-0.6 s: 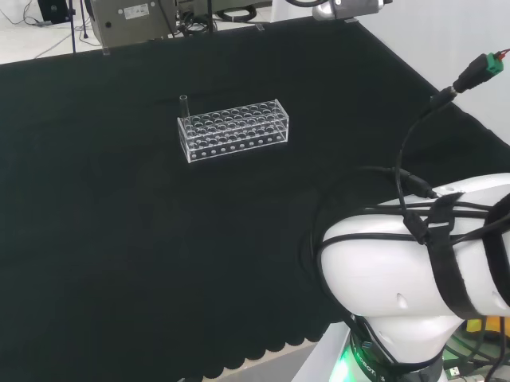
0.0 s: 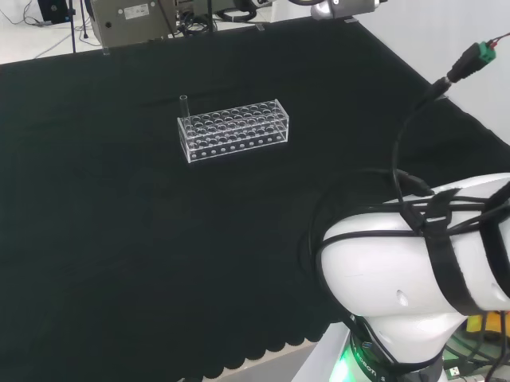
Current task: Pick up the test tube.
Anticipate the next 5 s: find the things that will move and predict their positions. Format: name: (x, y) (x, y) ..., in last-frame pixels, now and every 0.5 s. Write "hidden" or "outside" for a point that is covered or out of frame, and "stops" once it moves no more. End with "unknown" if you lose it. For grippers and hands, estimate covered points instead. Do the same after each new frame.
robot's hand: outside outside outside (225, 1) (205, 19) (198, 47) (187, 68) (175, 82) (170, 97) (173, 107) (169, 106)

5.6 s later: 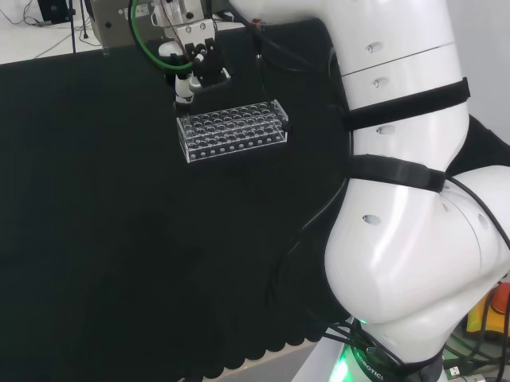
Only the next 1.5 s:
clear test tube: (186, 121) (187, 116) (188, 111) (186, 100)
robot's hand: (179, 101) (179, 94) (184, 87) (182, 75)

